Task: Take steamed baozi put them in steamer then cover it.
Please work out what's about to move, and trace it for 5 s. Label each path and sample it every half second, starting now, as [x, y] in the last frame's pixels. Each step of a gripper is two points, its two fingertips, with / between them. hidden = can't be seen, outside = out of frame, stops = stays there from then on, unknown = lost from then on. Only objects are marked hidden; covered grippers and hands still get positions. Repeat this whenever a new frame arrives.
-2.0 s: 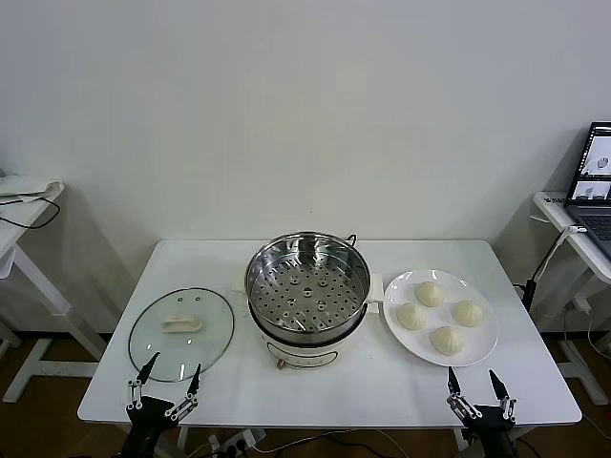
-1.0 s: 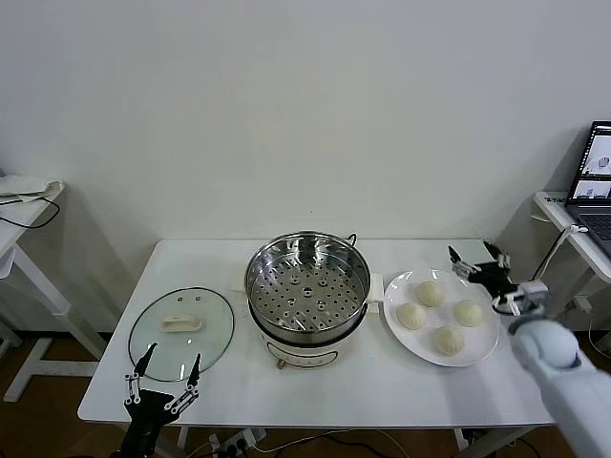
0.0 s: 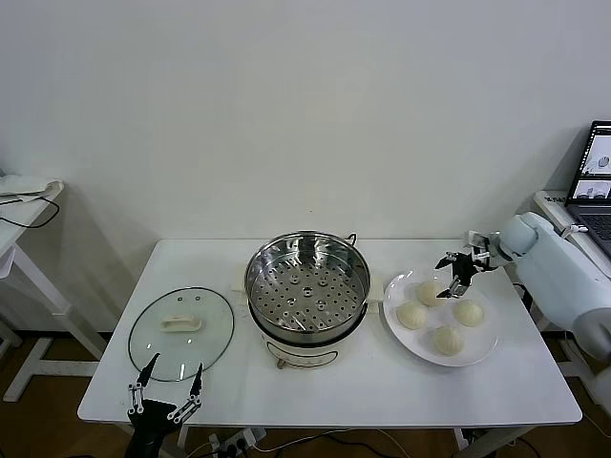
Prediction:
white baozi: [430, 293] [430, 293] [429, 292] [419, 255] [358, 227] [319, 246] [308, 262] stops
robot's right gripper: [442, 271]/[444, 299] [434, 277]/[439, 304] [432, 281]/[436, 299] [413, 237]/[423, 256] [339, 215]/[362, 229] [306, 249]/[333, 253] [299, 262]/[327, 264] [298, 255]/[332, 258] [370, 221]/[397, 246] [420, 269]/[436, 298] [419, 293]/[430, 323]

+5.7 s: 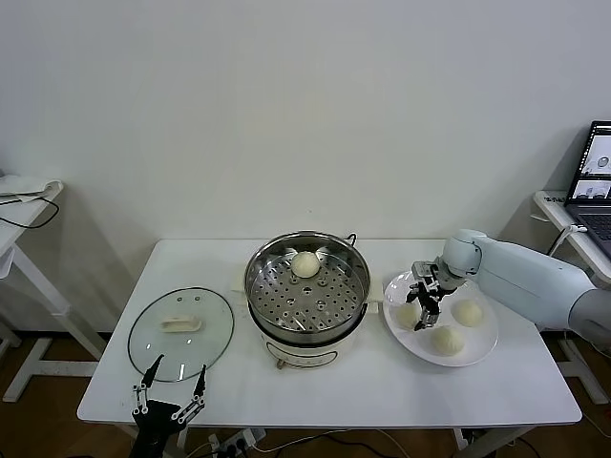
white baozi: [411, 316] [381, 292] [351, 267] [317, 253] [280, 273] [268, 284] [266, 289] stops
robot's left gripper: [160, 356]/[204, 365] [160, 352]/[205, 362] [163, 350]/[208, 360] [167, 346]/[212, 357] [167, 344]/[212, 355] [165, 344]/[210, 354] [164, 343]/[209, 353] [166, 343]/[211, 353] [165, 349]/[211, 359] [163, 352]/[208, 363] [161, 353]/[207, 363]
robot's right gripper: [413, 302]/[420, 327] [415, 279]/[424, 303] [374, 229]/[388, 254] [313, 244]/[326, 269] [279, 262]/[290, 286] [269, 271]/[280, 297] [274, 265]/[288, 295] [371, 243]/[388, 274] [455, 290]/[475, 322] [456, 317]/[472, 349] [448, 325]/[461, 355]

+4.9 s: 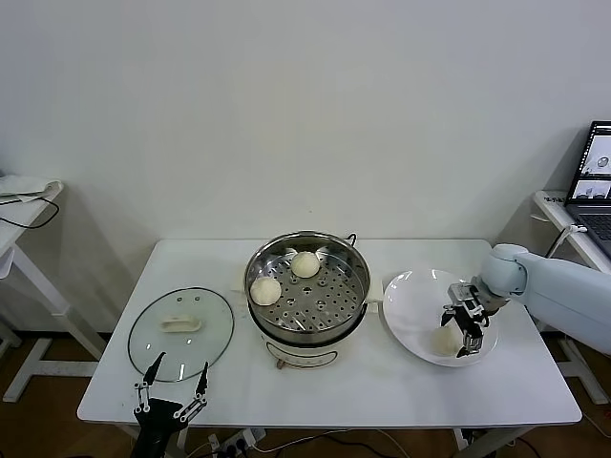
white baozi: [447, 340] [412, 316] [377, 293] [342, 270] [321, 297] [308, 316] stops
robot's right gripper: [448, 324]/[463, 355] [442, 317]/[454, 344] [397, 249]/[418, 272] [331, 265]/[363, 275] [302, 301]/[334, 299] [297, 318]/[330, 313] [295, 309]/[333, 303] [373, 244]/[407, 264] [463, 255]/[480, 285] [476, 288]/[488, 318] [470, 298]/[479, 327]

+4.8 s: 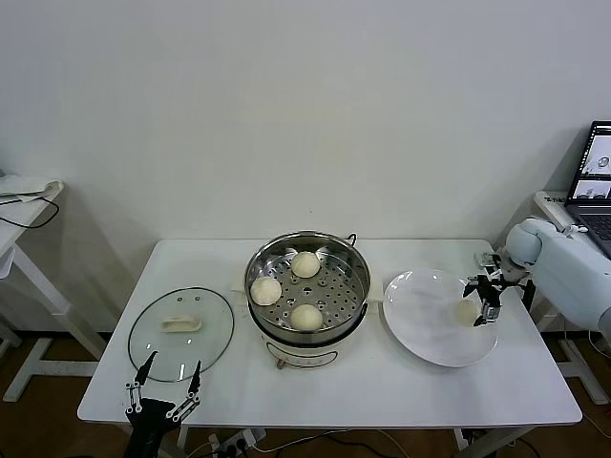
white baozi: [468, 313] [455, 290] [442, 267] [421, 251] [368, 260] [344, 272] [341, 283] [342, 286] [343, 290] stops
robot's left gripper: [153, 352]/[199, 361] [152, 353]/[199, 362] [156, 349]/[202, 359] [161, 344]/[207, 355] [163, 345]/[209, 355] [161, 344]/[207, 354] [160, 345]/[207, 356] [159, 345]/[205, 355] [157, 337]/[204, 348] [168, 320]/[212, 335] [169, 314]/[205, 331]
robot's right gripper: [471, 296]/[481, 325] [471, 302]/[478, 326] [470, 280]/[477, 303] [419, 233]/[428, 256] [361, 241]/[371, 264] [343, 263]/[353, 285] [345, 272]/[356, 293] [343, 268]/[357, 297] [335, 252]/[349, 283] [342, 165]/[327, 199] [434, 184]/[398, 196]

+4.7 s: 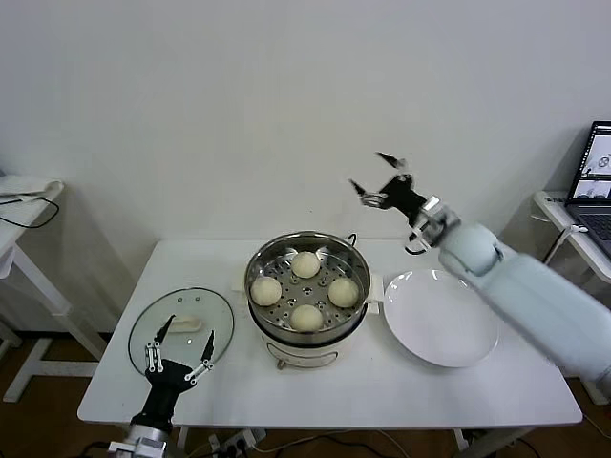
glass lid with white handle: [181, 334] [181, 334] [181, 334] [181, 334] [181, 334] [180, 334] [176, 333] [141, 294] [199, 273] [280, 257] [314, 270]
robot's left gripper: [171, 316]/[213, 332] [170, 315]/[198, 334] [172, 308]/[185, 328] [177, 302]/[185, 322] [179, 293]/[186, 314] [182, 299]/[185, 310] [180, 303]/[181, 306] [146, 273]/[148, 276] [169, 216]/[172, 220] [267, 216]/[269, 220] [312, 229]/[313, 233]
robot's right gripper: [383, 154]/[355, 180] [456, 212]/[418, 217] [477, 266]/[439, 264] [481, 284]/[443, 281] [481, 288]/[443, 285] [482, 286]/[444, 282] [478, 287]/[439, 284] [475, 289]/[436, 285] [482, 289]/[443, 285] [493, 293]/[454, 287] [496, 294]/[457, 287]

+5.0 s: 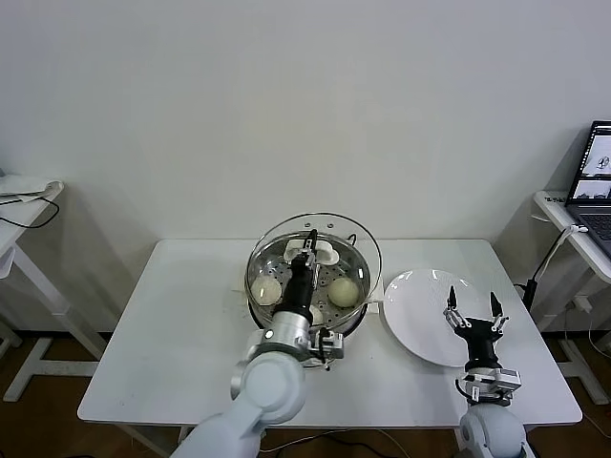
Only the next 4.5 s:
glass lid with white handle: [314, 270] [313, 277] [309, 280] stops
robot's left gripper: [312, 229]/[313, 233] [319, 236]/[320, 240] [317, 240]/[317, 244] [313, 243]/[313, 247] [311, 244]/[311, 250] [308, 237]/[309, 259] [288, 239]/[296, 269] [227, 233]/[260, 259] [149, 250]/[195, 262] [128, 266]/[172, 271]
robot's right gripper: [496, 294]/[457, 287] [495, 296]/[456, 289] [494, 296]/[456, 289] [494, 296]/[455, 289] [492, 296]/[454, 289] [490, 296]/[452, 290] [489, 294]/[450, 288] [484, 298]/[446, 293] [483, 302]/[445, 297] [483, 305]/[445, 299]

